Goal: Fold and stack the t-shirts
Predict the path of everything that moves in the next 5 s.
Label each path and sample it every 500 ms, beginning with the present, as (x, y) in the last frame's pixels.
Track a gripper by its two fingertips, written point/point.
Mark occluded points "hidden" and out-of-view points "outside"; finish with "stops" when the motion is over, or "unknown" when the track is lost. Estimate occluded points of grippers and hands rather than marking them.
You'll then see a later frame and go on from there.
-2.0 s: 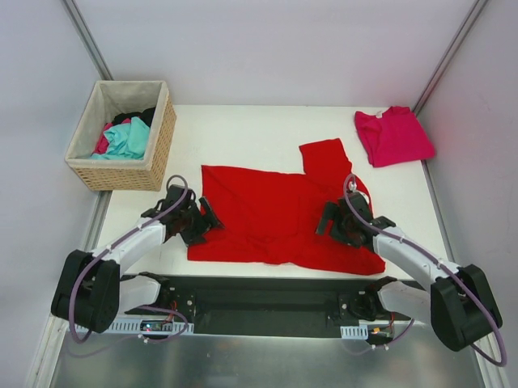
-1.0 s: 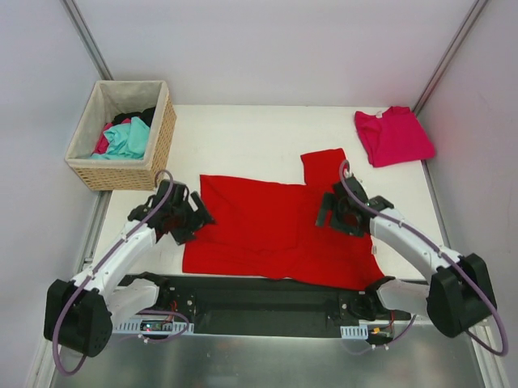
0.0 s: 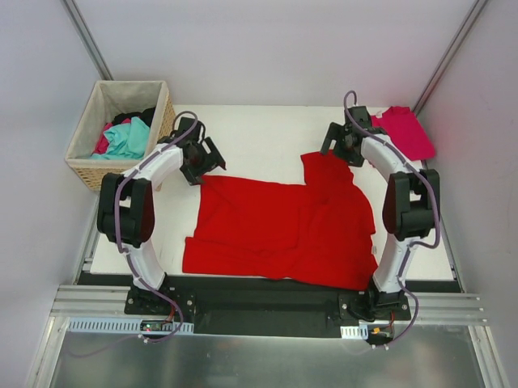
robot's left gripper: (205, 181)/(224, 169) (205, 180)/(222, 168) (205, 180)/(222, 167) (202, 182)/(220, 168) (198, 182)/(215, 168) (201, 181)/(210, 173) (200, 181)/(206, 175) (199, 176)/(202, 173) (201, 175)/(201, 175) (201, 171)/(201, 171) (197, 175)/(197, 175)
robot's right gripper: (324, 154)/(347, 163) (333, 144)/(354, 154) (330, 141)/(348, 151) (334, 146)/(342, 152) (338, 151)/(338, 151) (338, 151)/(338, 151) (337, 151)/(337, 151) (337, 152)/(337, 152) (337, 152)/(337, 152) (337, 156)/(337, 156) (335, 146)/(335, 146)

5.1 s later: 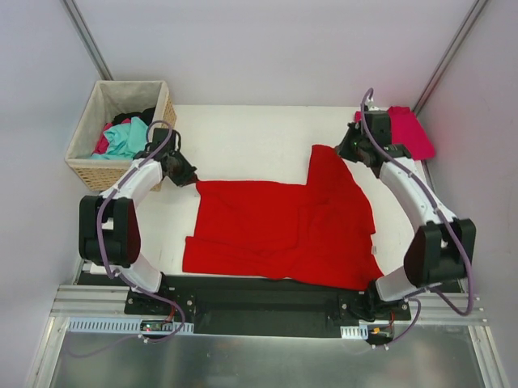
red t-shirt: (289, 228) (287, 237) (286, 242) (286, 243) (286, 245) (285, 245) (285, 245) (285, 245) (285, 245) (285, 244) (281, 233)
robot's left gripper: (197, 179)/(197, 179) (192, 198)/(192, 198) (190, 201)/(190, 201) (189, 207)/(189, 207) (187, 214)/(187, 214) (187, 219)/(187, 219) (188, 228)/(188, 228) (184, 213)/(195, 205) (208, 210)/(218, 203) (209, 218)/(217, 213) (207, 208)/(214, 202)
robot's right gripper: (337, 150)/(337, 150) (355, 190)/(355, 190) (374, 207)/(374, 207) (379, 224)/(379, 224) (378, 240)/(378, 240) (370, 250)/(370, 250) (366, 253)/(366, 253) (352, 222)/(376, 235) (332, 211)/(354, 221) (328, 218)/(349, 227) (321, 206)/(342, 215)

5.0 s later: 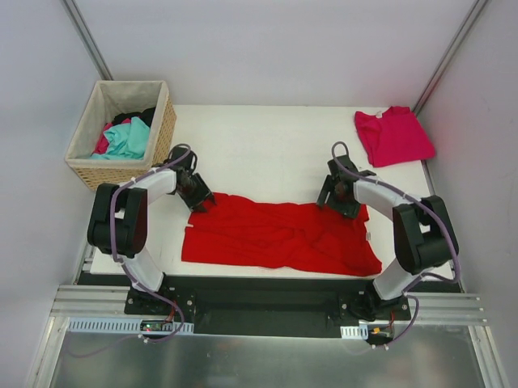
red t-shirt: (282, 234) (276, 206) (273, 191) stops
robot's left gripper: (206, 210)/(214, 204) (206, 181)/(213, 175) (201, 171)/(207, 165) (203, 172)/(215, 163) (195, 197)/(208, 189) (195, 197)/(208, 188) (195, 197)/(208, 188) (194, 197)/(207, 188) (194, 197)/(207, 188) (195, 196)/(207, 187) (200, 200)/(213, 193)
robot's right gripper: (322, 208)/(343, 216) (313, 176)/(332, 184) (307, 159)/(326, 165) (304, 158)/(326, 161) (309, 189)/(325, 191) (303, 178)/(316, 180) (305, 184)/(314, 185) (314, 185)/(314, 185) (301, 200)/(301, 200) (288, 197)/(312, 196) (306, 191)/(329, 195)

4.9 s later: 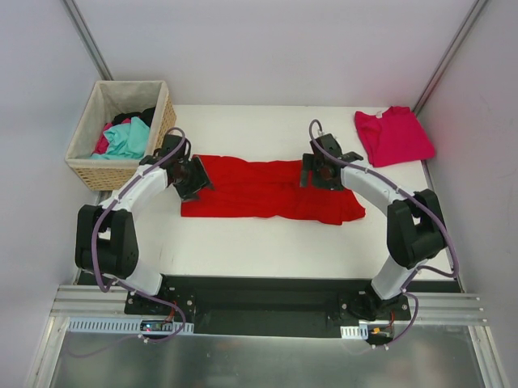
red t-shirt: (273, 189) (273, 189) (273, 186) (266, 175) (263, 167) (263, 164) (264, 162) (265, 162) (279, 171) (296, 188) (303, 200)
robot's left gripper: (201, 197)/(213, 189) (200, 203)/(212, 195) (199, 203)/(212, 195) (195, 202)/(208, 194) (192, 202)/(205, 194) (194, 201)/(206, 193) (208, 201)/(220, 194) (213, 216)/(225, 209) (239, 217)/(249, 212) (312, 252)/(324, 253) (325, 254)/(339, 258)
robot's right gripper: (304, 185)/(328, 188) (307, 201)/(330, 206) (311, 197)/(333, 204) (307, 176)/(328, 183) (303, 148)/(322, 156) (306, 139)/(325, 149) (312, 133)/(336, 139) (314, 153)/(338, 158) (319, 158)/(343, 163) (325, 165)/(351, 169) (337, 166)/(364, 170)

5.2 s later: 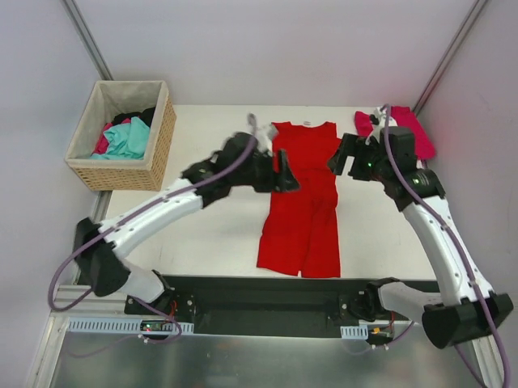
red t-shirt: (303, 200) (303, 200) (303, 200) (303, 200) (297, 196) (291, 191) stops
robot's left gripper: (285, 187)/(299, 187) (226, 193)/(248, 188) (216, 194)/(239, 187) (218, 196)/(240, 188) (214, 195)/(236, 186) (210, 194)/(232, 185) (223, 192)/(244, 183) (267, 232)/(287, 226) (269, 240)/(288, 234) (261, 241)/(280, 235) (261, 225)/(280, 223)
robot's right gripper: (328, 162)/(355, 166) (286, 114)/(306, 121) (269, 125)/(287, 133) (271, 147)/(288, 154) (259, 142)/(276, 151) (248, 136)/(264, 144) (264, 138)/(283, 145) (305, 143)/(330, 146) (316, 165)/(342, 167) (315, 167)/(342, 169) (311, 206)/(336, 206)

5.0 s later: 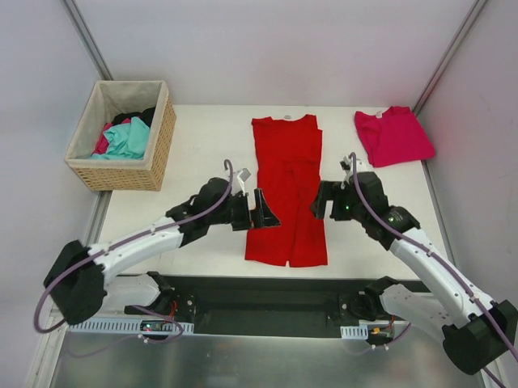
robot's left gripper: (261, 225)/(280, 223) (234, 257)/(253, 253) (240, 260)/(255, 254) (248, 257)/(257, 253) (248, 257)/(253, 255) (250, 256)/(252, 254) (251, 255)/(251, 255) (250, 255)/(250, 255) stops
robot's right gripper: (311, 206)/(336, 206) (321, 235)/(345, 238) (325, 245)/(349, 249) (327, 247)/(351, 252) (329, 248)/(352, 253) (330, 249)/(352, 254) (326, 249)/(348, 255) (314, 258)/(331, 265) (315, 260)/(326, 264) (313, 259)/(319, 262) (317, 262)/(317, 262)

